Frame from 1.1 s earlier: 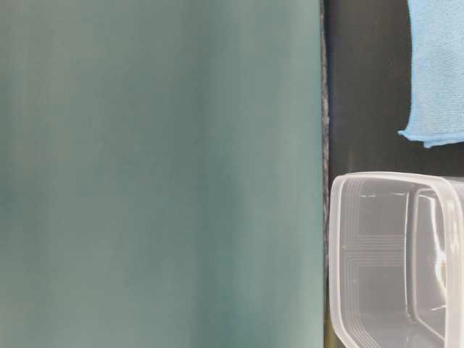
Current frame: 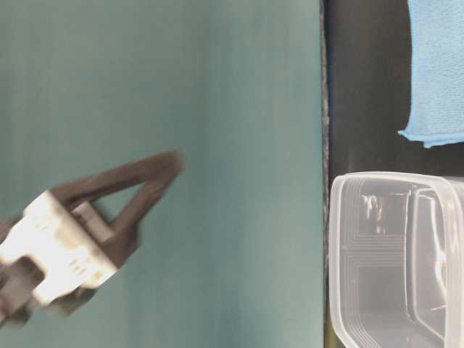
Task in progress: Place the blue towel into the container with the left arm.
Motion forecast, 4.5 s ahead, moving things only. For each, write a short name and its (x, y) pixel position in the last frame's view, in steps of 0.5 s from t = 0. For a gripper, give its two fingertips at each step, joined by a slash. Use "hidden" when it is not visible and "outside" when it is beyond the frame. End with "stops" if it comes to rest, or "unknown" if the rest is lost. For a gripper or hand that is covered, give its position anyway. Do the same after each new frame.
blue towel: (437, 72) (437, 72) (437, 72) (436, 71) (266, 95) (304, 153) (341, 210) (378, 267) (406, 267) (423, 267)
black and white robot gripper: (180, 161)/(176, 156) (324, 103)/(323, 102) (463, 47)/(463, 51) (458, 48)/(458, 46) (237, 91)/(235, 85) (266, 160)/(257, 150) (295, 230)/(278, 215) (324, 299)/(299, 280) outside outside

